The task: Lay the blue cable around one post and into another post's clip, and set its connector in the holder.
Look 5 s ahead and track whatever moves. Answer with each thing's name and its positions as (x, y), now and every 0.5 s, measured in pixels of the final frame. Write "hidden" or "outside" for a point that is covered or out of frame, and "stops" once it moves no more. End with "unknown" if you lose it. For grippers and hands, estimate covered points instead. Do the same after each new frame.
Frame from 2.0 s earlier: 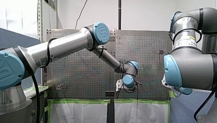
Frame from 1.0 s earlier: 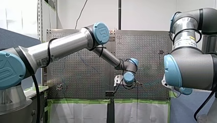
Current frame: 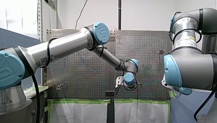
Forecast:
robot's left gripper: (132, 86) (132, 85) (132, 84) (134, 84) (138, 78) (135, 70) (128, 63) (120, 56) (118, 50) (114, 46) (113, 55)
robot's right gripper: (167, 82) (167, 82) (167, 82) (167, 82) (168, 82) (166, 76) (165, 71) (164, 71) stops

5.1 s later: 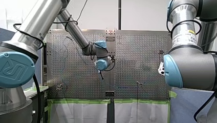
blue cable with connector: (102, 78) (103, 78) (104, 76) (105, 74) (105, 71) (106, 69) stops
robot's left gripper: (113, 58) (110, 66) (106, 73) (101, 80) (95, 87) (86, 95) (83, 98) (85, 97) (87, 93) (89, 92) (93, 88)
robot's right gripper: (163, 71) (162, 71) (160, 64) (159, 57) (159, 47) (165, 45) (166, 50) (165, 52) (165, 53) (164, 52) (164, 51)

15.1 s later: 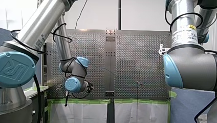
robot's left gripper: (91, 88) (91, 88) (91, 88) (91, 88) (91, 89) (90, 90) (94, 87) (99, 81) (98, 76) (92, 78) (86, 75)
robot's right gripper: (167, 52) (168, 52) (172, 53) (177, 51) (171, 49) (163, 58) (153, 59) (144, 66) (136, 69) (125, 70) (122, 71)

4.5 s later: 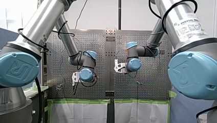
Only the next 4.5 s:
robot's left gripper: (92, 78) (86, 75) stops

